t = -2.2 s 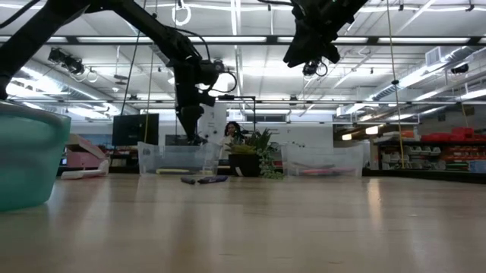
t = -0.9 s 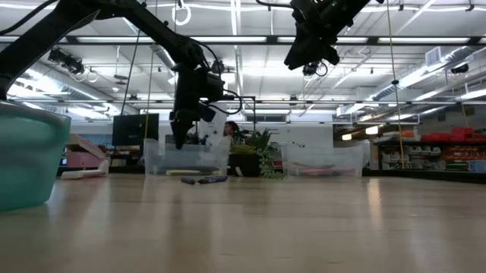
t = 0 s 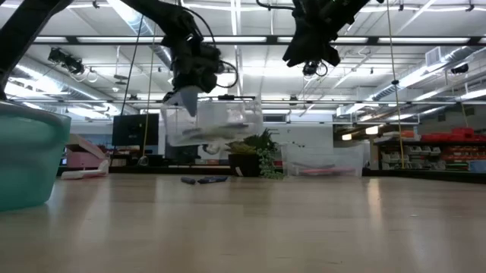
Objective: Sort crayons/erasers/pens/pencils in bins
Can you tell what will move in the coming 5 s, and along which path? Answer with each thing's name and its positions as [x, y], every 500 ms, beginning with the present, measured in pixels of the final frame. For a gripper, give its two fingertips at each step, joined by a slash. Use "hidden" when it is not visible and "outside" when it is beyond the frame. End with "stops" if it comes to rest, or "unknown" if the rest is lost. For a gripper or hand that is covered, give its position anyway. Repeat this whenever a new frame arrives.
clear plastic bin: [213, 121] [239, 132] [265, 143] [283, 144] [283, 155] stops
dark blue pen: [207, 135] [233, 151] [259, 167] [278, 170] [270, 183] [292, 184] stops
yellow pencil: [200, 136] [225, 153] [249, 169] [267, 165] [265, 181] stops
robot's left gripper: [193, 116]/[193, 115] [227, 101]/[227, 100] [243, 115]/[244, 115] [251, 148]/[253, 146] [248, 147]/[255, 139] [228, 110]/[234, 101] [186, 45]/[190, 35] [174, 7]/outside [176, 4]/outside [177, 2]/outside outside
robot's right gripper: [284, 61]/[287, 66] [297, 17]/[296, 25] [304, 32]/[298, 43] [296, 63]/[290, 73] [295, 61]/[289, 71] [286, 41]/[281, 52] [287, 100]/[278, 108] [306, 154]/[290, 156] [312, 164]/[296, 165] [316, 179]/[300, 179] [306, 183]/[297, 182]

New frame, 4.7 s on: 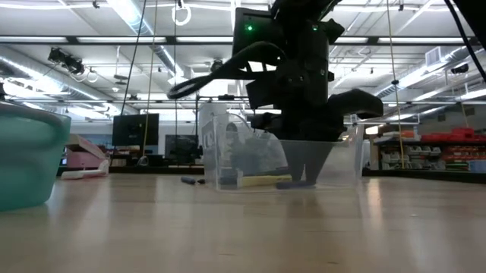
clear plastic bin: [285, 155] [285, 155] [285, 155] [277, 155] [273, 155] [273, 155] [273, 155] [273, 155] [273, 155] [273, 155] [273, 151]
dark blue pen: [295, 184] [290, 184] [288, 184] [281, 175] [285, 178] [292, 184] [292, 184] [292, 184] [292, 184] [292, 184] [295, 176]
robot's left gripper: [179, 0]/outside outside outside outside outside outside outside [184, 29]/[188, 23] [213, 88]/[217, 79] [215, 138]/[219, 128] [220, 149]/[224, 144]
robot's right gripper: [309, 180]/[296, 179] [315, 191]/[305, 189] [306, 191]/[305, 191] [285, 137]/[284, 137] [275, 89]/[275, 89] [257, 77]/[255, 81] [307, 138]/[296, 150] [320, 76]/[316, 92] [327, 13]/[323, 29] [315, 33]/[313, 48] [308, 26]/[307, 42]

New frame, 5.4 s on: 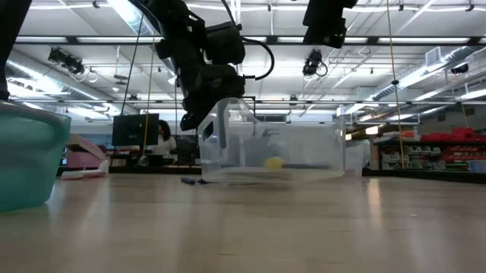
clear plastic bin: [273, 146] [272, 150] [271, 155] stops
dark blue pen: [298, 167] [290, 172] [283, 178] stops
yellow pencil: [274, 164] [273, 170] [272, 176] stops
robot's left gripper: [222, 147]/[222, 146] [222, 147]/[222, 146] [213, 145]/[219, 137] [173, 82]/[176, 71] [159, 37]/[164, 25] [160, 35]/[164, 24] [160, 35]/[164, 24] [160, 33]/[164, 23] [158, 29]/[161, 20] stops
robot's right gripper: [306, 25]/[306, 42] [296, 51]/[293, 63] [295, 112]/[287, 118] [276, 141]/[268, 145] [286, 169]/[276, 171] [286, 169]/[276, 171] [290, 135]/[284, 140] [277, 154]/[275, 158] [277, 168]/[271, 170] [280, 165]/[273, 168] [286, 170]/[278, 172]

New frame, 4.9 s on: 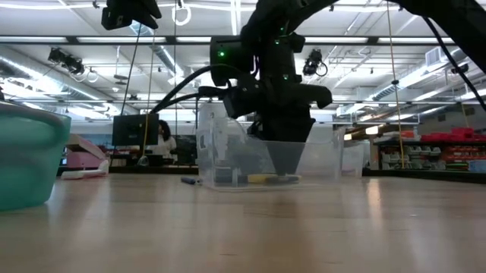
dark blue pen: [282, 180] [282, 179] [287, 179] [289, 180] [285, 179] [282, 174] [281, 167] [279, 159] [289, 109] [309, 129] [313, 168]
robot's left gripper: [157, 29]/[161, 20] [157, 29]/[161, 20] [157, 29]/[161, 20] [157, 29]/[161, 20] [157, 30]/[161, 20] [157, 30]/[161, 20] [156, 29]/[160, 20] [157, 29]/[160, 20] [157, 29]/[161, 21] [175, 28]/[179, 21] [178, 30]/[182, 22]
robot's right gripper: [291, 172]/[282, 174] [282, 171]/[274, 173] [283, 176]/[276, 178] [291, 174]/[282, 177] [281, 180]/[272, 181] [277, 189]/[271, 188] [276, 194]/[274, 194] [265, 159]/[265, 159] [274, 102]/[274, 102] [302, 120]/[303, 120] [303, 120]/[309, 122]

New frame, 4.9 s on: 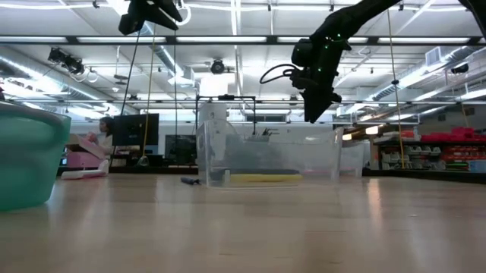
clear plastic bin: [270, 156] [270, 156] [270, 156] [270, 156] [268, 156] [240, 148] [205, 137] [179, 138] [169, 153] [167, 159] [167, 159]
yellow pencil: [265, 178] [265, 178] [265, 178] [265, 178] [264, 178] [239, 167] [208, 154] [186, 152] [178, 166] [177, 172] [177, 172]
robot's left gripper: [178, 31]/[182, 23] [186, 43]/[190, 35] [215, 105]/[220, 95] [224, 146]/[230, 141] [231, 146]/[232, 145] [224, 139]/[224, 139] [187, 113]/[187, 112] [163, 123]/[163, 123] [160, 137]/[160, 137] [158, 125]/[159, 125] [163, 109]/[165, 106]
robot's right gripper: [305, 121]/[310, 123] [305, 100]/[306, 104] [327, 27]/[330, 34] [330, 18]/[334, 25] [328, 25]/[332, 31] [328, 24]/[333, 31] [329, 25]/[333, 31] [328, 25]/[333, 31] [320, 22]/[325, 29] [319, 30]/[325, 36] [317, 30]/[323, 35]

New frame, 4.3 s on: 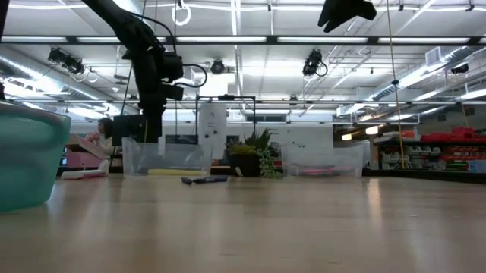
clear plastic bin: [167, 159] [167, 159] [167, 159] [169, 159] [174, 159] stops
yellow pencil: [177, 172] [177, 172] [177, 172] [179, 172] [183, 172] stops
robot's left gripper: [159, 137]/[160, 137] [164, 103]/[166, 100] [129, 130]/[130, 128] [136, 150]/[137, 150] [155, 159]/[156, 159] [164, 157]/[165, 157] [161, 157]/[161, 157] [172, 113]/[175, 112] [155, 31]/[157, 28] [132, 4]/outside [125, 0]/outside
robot's right gripper: [319, 27]/[325, 33] [318, 31]/[324, 37] [316, 26]/[322, 32] [313, 27]/[319, 33] [309, 29]/[315, 35] [303, 31]/[309, 37] [301, 26]/[307, 32] [294, 18]/[300, 26] [233, 41]/[234, 49] [200, 101]/[200, 105] [208, 153]/[204, 154]

